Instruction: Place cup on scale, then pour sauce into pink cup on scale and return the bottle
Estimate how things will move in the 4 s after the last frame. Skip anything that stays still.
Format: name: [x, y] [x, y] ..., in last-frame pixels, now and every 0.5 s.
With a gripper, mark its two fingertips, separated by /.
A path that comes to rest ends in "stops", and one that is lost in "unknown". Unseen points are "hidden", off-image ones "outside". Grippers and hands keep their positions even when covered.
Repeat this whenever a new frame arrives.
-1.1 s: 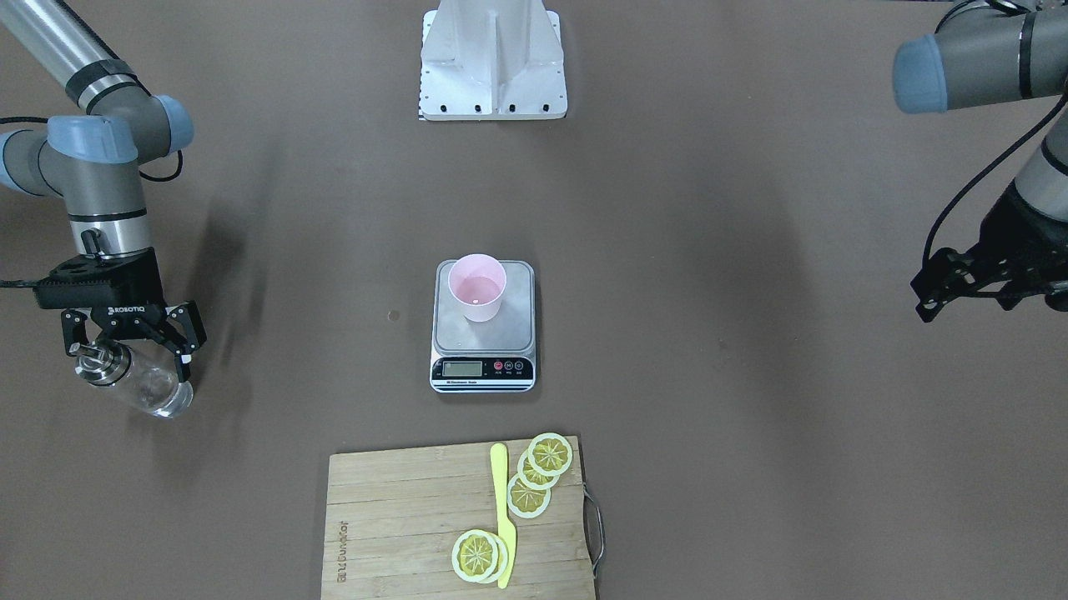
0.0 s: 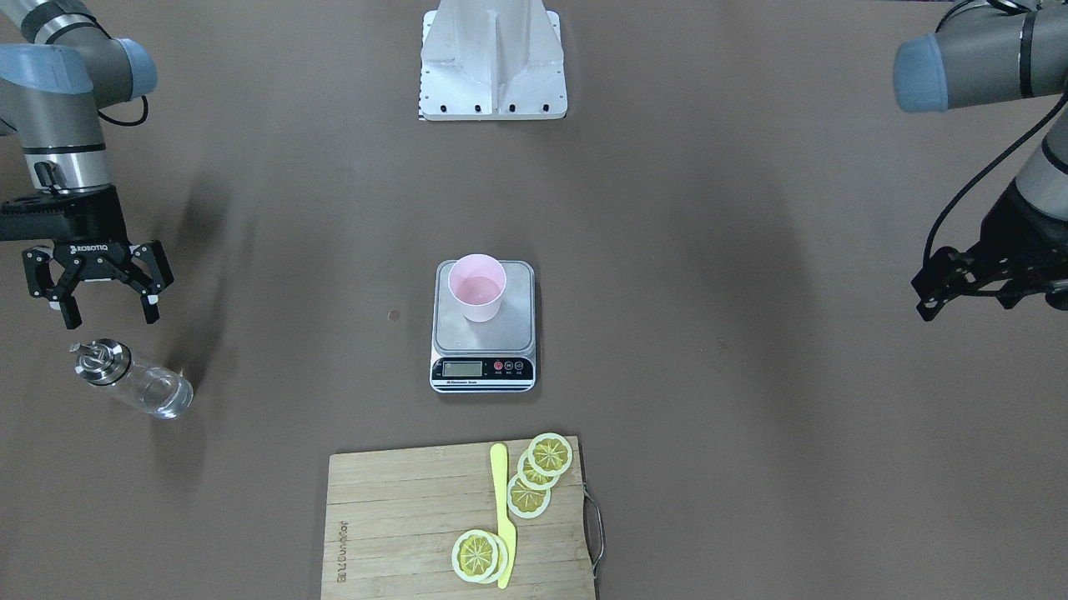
robot's left gripper: [1000, 303]/[925, 314] [1002, 303]/[928, 314] outside/[999, 315] outside outside outside outside outside outside
robot's right gripper: [151, 322]/[78, 326] [112, 249]/[40, 261] outside outside outside outside outside outside outside

